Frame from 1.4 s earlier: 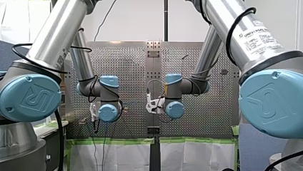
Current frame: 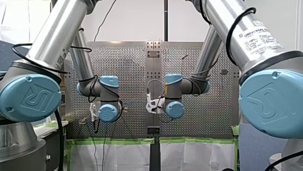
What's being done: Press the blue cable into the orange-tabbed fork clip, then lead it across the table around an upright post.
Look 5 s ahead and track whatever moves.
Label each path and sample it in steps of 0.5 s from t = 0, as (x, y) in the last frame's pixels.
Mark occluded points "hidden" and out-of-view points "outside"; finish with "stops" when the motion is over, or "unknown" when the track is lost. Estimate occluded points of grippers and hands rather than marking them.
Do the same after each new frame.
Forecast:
blue cable: (113, 126) (113, 126) (113, 126) (113, 126) (113, 128) (112, 130) (112, 131) (111, 132) stops
robot's left gripper: (119, 104) (119, 104) (119, 104) (119, 104) (115, 113) (114, 117) (114, 117) (114, 116) (111, 111) (106, 115) (104, 121)
robot's right gripper: (162, 101) (162, 101) (162, 101) (162, 101) (162, 101) (162, 101) (162, 110) (168, 118) (162, 113) (157, 121) (158, 118)

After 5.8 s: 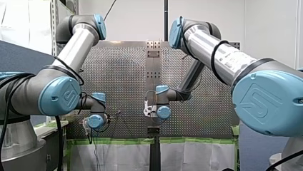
blue cable: (109, 130) (109, 131) (110, 130) (111, 130) (111, 129) (112, 130) (113, 130) (113, 130) (114, 130) stops
robot's left gripper: (108, 118) (107, 121) (108, 119) (107, 117) (109, 116) (106, 114) (106, 117) (105, 121) (104, 124) (109, 118) (111, 114)
robot's right gripper: (158, 109) (161, 109) (162, 109) (166, 109) (168, 110) (172, 112) (175, 113) stops

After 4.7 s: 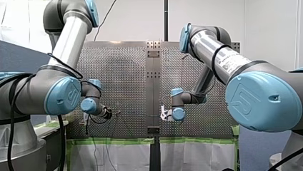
robot's left gripper: (111, 114) (112, 115) (115, 115) (117, 115) (124, 112) (128, 114) (126, 109) (125, 114) (125, 113) (123, 116) (123, 115)

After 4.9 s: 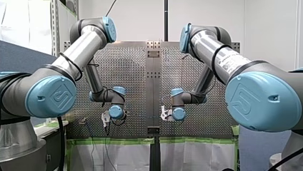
blue cable: (117, 130) (117, 130) (117, 129) (118, 125) (119, 122) (120, 119) (121, 117) (121, 115) (122, 112) (122, 111) (123, 109)
robot's left gripper: (123, 115) (123, 115) (124, 113) (128, 103) (131, 91) (133, 84) (136, 80) (137, 76) (139, 70) (142, 67) (148, 59)
robot's right gripper: (176, 114) (176, 114) (176, 113) (177, 103) (176, 94) (176, 83) (176, 77) (175, 69) (174, 60) (173, 53) (176, 48)

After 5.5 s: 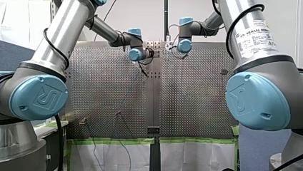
blue cable: (124, 108) (124, 108) (125, 107) (126, 107) (127, 107) (128, 107) (130, 107) (130, 107) (131, 107) stops
robot's left gripper: (152, 52) (153, 51) (155, 48) (157, 49) (157, 51) (157, 50) (159, 59) (158, 61) stops
robot's right gripper: (181, 46) (184, 46) (187, 46) (191, 46) (195, 47) (200, 50) (202, 55) (202, 60) (202, 66) (201, 69) (200, 73)

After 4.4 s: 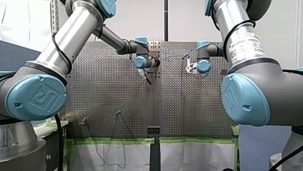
blue cable: (132, 107) (133, 107) (133, 107) (134, 106) (134, 106) (135, 106) (137, 106) (143, 106) (146, 108) (148, 106) (150, 105)
robot's left gripper: (158, 62) (158, 62) (157, 64) (156, 64) (155, 65) (155, 65) (155, 65) (154, 66) (152, 68) stops
robot's right gripper: (202, 69) (200, 72) (200, 75) (201, 78) (202, 80) (204, 82) (205, 82) (205, 82) (205, 82) (205, 93) (206, 106)

